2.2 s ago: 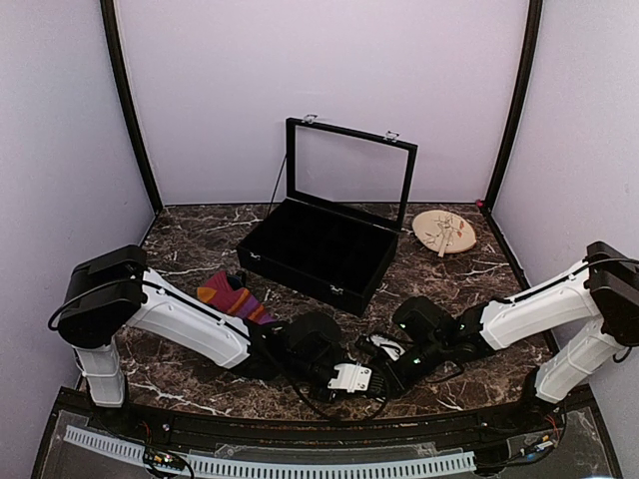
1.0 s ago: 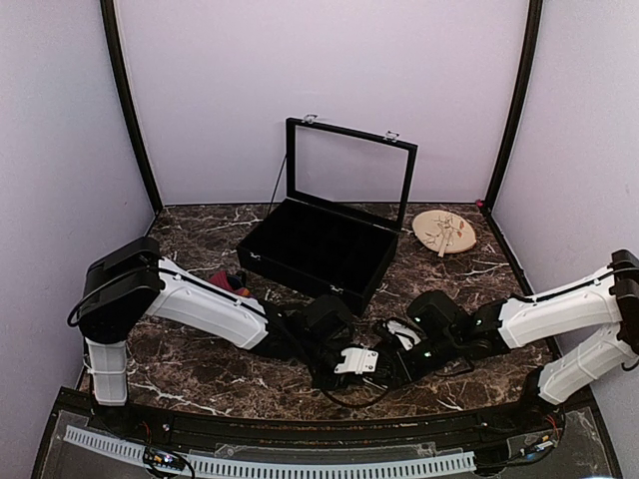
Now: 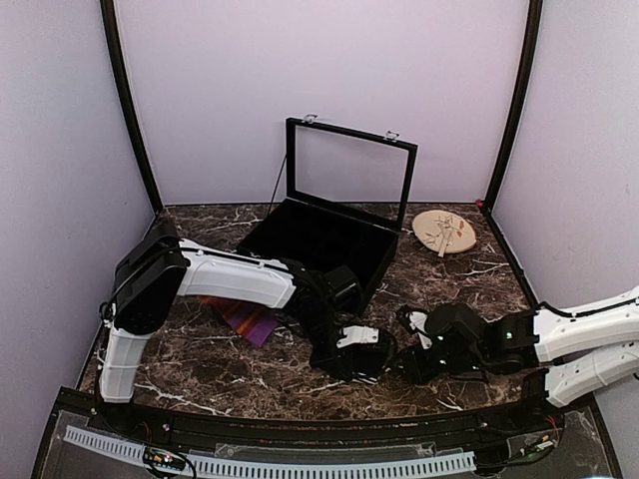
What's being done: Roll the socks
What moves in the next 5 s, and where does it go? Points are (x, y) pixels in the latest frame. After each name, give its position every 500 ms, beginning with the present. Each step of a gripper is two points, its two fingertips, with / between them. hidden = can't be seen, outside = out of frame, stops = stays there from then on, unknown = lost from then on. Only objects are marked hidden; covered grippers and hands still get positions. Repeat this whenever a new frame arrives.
robot's left gripper: (349, 379)/(349, 381) (347, 381)/(347, 382) (346, 381)/(346, 382) (343, 383)/(343, 384) (343, 383)/(343, 384) (343, 383)/(343, 384) (341, 383)/(341, 383) (341, 382)/(341, 383) (341, 379)/(341, 381) (335, 369)/(337, 373) (326, 359)/(328, 363)
robot's right gripper: (390, 364)/(407, 355) (385, 374)/(403, 360) (367, 392)/(383, 373) (362, 394)/(375, 373) (364, 390)/(376, 370) (361, 393)/(371, 371) (360, 391)/(368, 370) (356, 386)/(361, 371) (356, 382)/(356, 381) stops

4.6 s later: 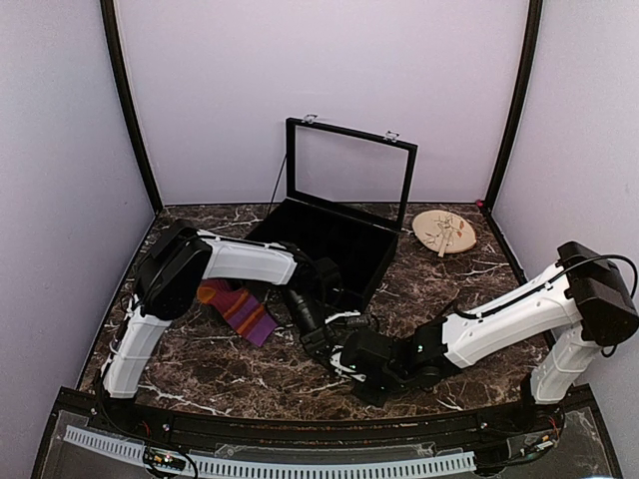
robot's left gripper: (334, 368)/(336, 372) (325, 357)/(328, 362) (319, 341)/(323, 349) (317, 335)/(322, 346) (335, 345)/(336, 365) (346, 354)/(343, 377) (355, 366)/(350, 388) (356, 373)/(353, 383) (358, 379)/(357, 382) (347, 374)/(347, 377) (337, 373)/(336, 375)
robot's right gripper: (356, 381)/(356, 380) (360, 383)/(361, 382) (360, 375)/(361, 374) (364, 375)/(364, 375) (361, 378)/(362, 378) (364, 382)/(364, 382) (365, 385)/(365, 385) (366, 387)/(366, 386) (366, 387)/(372, 384) (374, 374)/(384, 369) (392, 341)/(404, 335)

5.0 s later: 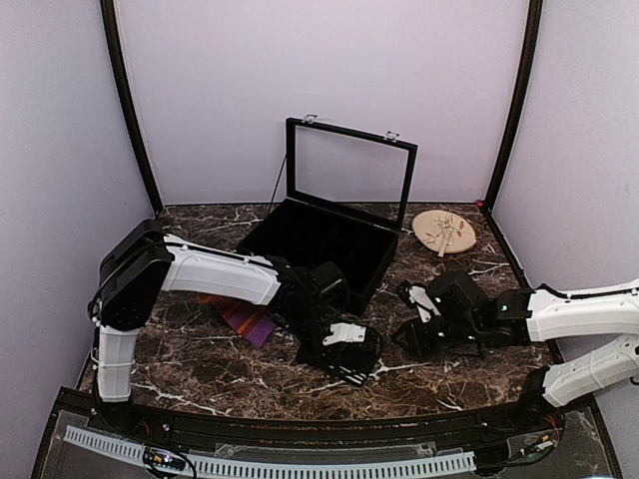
robot's left gripper: (338, 373)/(337, 375) (338, 380)/(338, 382) (337, 383)/(337, 384) (336, 383)/(336, 384) (336, 383)/(336, 384) (336, 382)/(336, 383) (336, 380)/(336, 382) (335, 374)/(338, 378) (329, 369)/(333, 372) (325, 364)/(328, 368) (314, 353)/(318, 357)
robot's right gripper: (393, 339)/(405, 334) (394, 352)/(406, 343) (369, 381)/(382, 366) (354, 396)/(366, 375) (351, 392)/(361, 372) (350, 390)/(359, 375) (350, 386)/(353, 382) (350, 384)/(352, 382) (350, 381)/(352, 379) (352, 380)/(354, 378) (357, 382)/(358, 380)

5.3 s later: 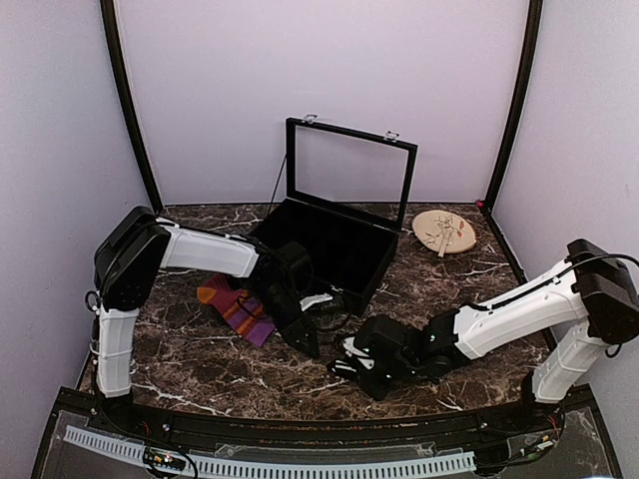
robot's left gripper: (310, 350)/(315, 356) (314, 341)/(320, 352) (315, 343)/(320, 357) (334, 354)/(335, 375) (352, 358)/(350, 380) (355, 357)/(351, 377) (358, 365)/(354, 378) (361, 371)/(359, 376) (356, 370)/(355, 375) (348, 374)/(347, 378) (343, 379)/(342, 383)
robot's right gripper: (357, 380)/(359, 378) (356, 380)/(358, 378) (359, 379)/(360, 379) (363, 379)/(364, 378) (363, 380)/(365, 379) (363, 381)/(364, 381) (364, 382)/(365, 381) (366, 382)/(370, 380) (373, 372)/(383, 370) (388, 351)/(400, 348) (392, 351)/(405, 344)

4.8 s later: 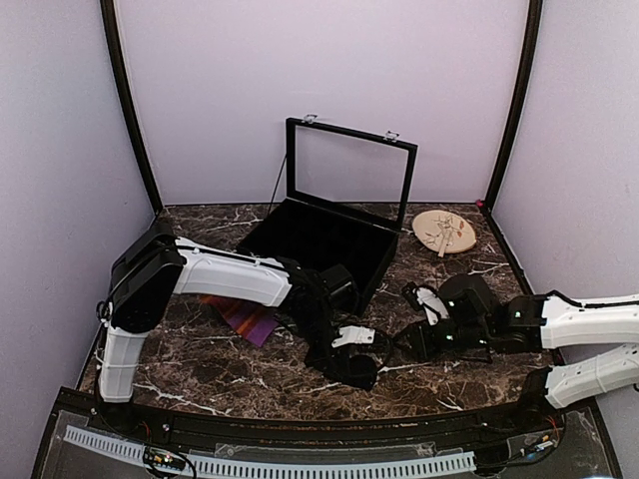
black sock with white stripes: (350, 371) (347, 375) (343, 378) stops
robot's left gripper: (344, 379)/(344, 383) (339, 382)/(339, 385) (334, 388)/(334, 390) (332, 388)/(332, 389) (331, 387)/(331, 389) (330, 387)/(330, 389) (329, 387)/(329, 388) (329, 384)/(330, 386) (321, 373)/(322, 376) (315, 356)/(317, 360) (301, 330)/(306, 339)
robot's right gripper: (394, 342)/(406, 337) (382, 367)/(396, 356) (356, 389)/(367, 374) (348, 399)/(358, 381) (347, 399)/(356, 381) (345, 397)/(353, 382) (345, 391)/(348, 385) (345, 389)/(347, 387) (345, 388)/(347, 386) stops

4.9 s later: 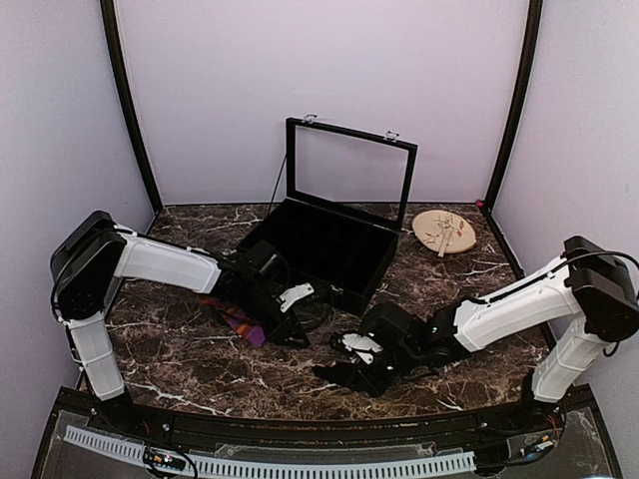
robot's left gripper: (303, 336)/(307, 345) (320, 331)/(324, 347) (330, 344)/(331, 366) (340, 372)/(335, 392) (342, 373)/(337, 391) (349, 373)/(346, 383) (353, 378)/(351, 384) (349, 378)/(347, 384) (348, 380)/(346, 385) (345, 382)/(344, 387) (344, 386)/(342, 391)
robot's right gripper: (350, 385)/(351, 383) (354, 385)/(355, 383) (357, 387)/(358, 386) (358, 389)/(360, 388) (359, 389)/(360, 389) (359, 390)/(361, 389) (360, 391)/(364, 389) (369, 382)/(378, 378) (381, 365)/(391, 360) (391, 356)/(403, 349) (390, 372)/(402, 362)

